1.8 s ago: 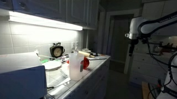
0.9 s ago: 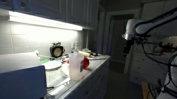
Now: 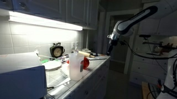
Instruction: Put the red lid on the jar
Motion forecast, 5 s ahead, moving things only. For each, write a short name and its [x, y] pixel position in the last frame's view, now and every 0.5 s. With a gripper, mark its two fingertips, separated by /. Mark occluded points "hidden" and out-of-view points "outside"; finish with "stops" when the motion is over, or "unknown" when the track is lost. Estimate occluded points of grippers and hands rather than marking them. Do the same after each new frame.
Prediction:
red lid: [84, 63] [84, 63] [84, 63] [84, 63] [84, 63] [84, 63] [84, 62] [84, 58] [83, 51] [82, 45] [79, 44]
gripper: [109, 54]/[108, 55] [108, 54]/[106, 55] [106, 56]/[103, 56] [98, 56]/[94, 56] [91, 57]/[88, 58] [89, 59]/[86, 60] [88, 59]/[86, 61] [87, 55]/[85, 56] [88, 47]/[87, 48] [87, 42]/[85, 43] [83, 41]/[82, 42]

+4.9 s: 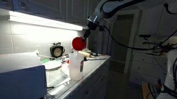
red lid: [79, 44] [78, 45] [77, 46] [77, 47] [77, 49] [77, 50] [77, 50] [77, 50] [77, 50] stops
gripper: [84, 41]/[83, 41] [83, 40]/[82, 42] [82, 41]/[81, 45] [80, 43]/[80, 48] [81, 44]/[81, 49] [81, 45]/[81, 51] [81, 45]/[81, 51] [81, 45]/[82, 51] [81, 45]/[82, 52] [81, 44]/[82, 53] [81, 43]/[82, 52]

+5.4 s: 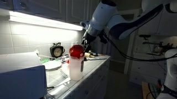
gripper: [82, 44]/[83, 52] [81, 45]/[82, 53] [80, 45]/[81, 52] [80, 45]/[81, 52] [80, 45]/[81, 52] [79, 43]/[79, 50] [78, 44]/[78, 50] [79, 46]/[79, 53] [81, 46]/[81, 52] [81, 47]/[81, 53] [80, 49]/[79, 53]

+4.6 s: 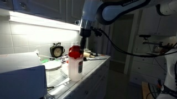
gripper: [81, 48]/[81, 53] [80, 49]/[79, 53] [77, 49]/[77, 53] [77, 50]/[77, 52] [76, 50]/[77, 53] [76, 50]/[77, 54] [75, 50]/[76, 53] [74, 48]/[74, 51] [75, 42]/[73, 44] [79, 46]/[77, 47] [79, 49]/[77, 51]

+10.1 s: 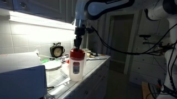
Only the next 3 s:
gripper: [78, 50]/[77, 51] [78, 50]/[77, 51] [78, 51]/[77, 52] [78, 51]/[76, 52] [78, 49]/[74, 52] [78, 46]/[73, 48] [83, 45]/[79, 47]

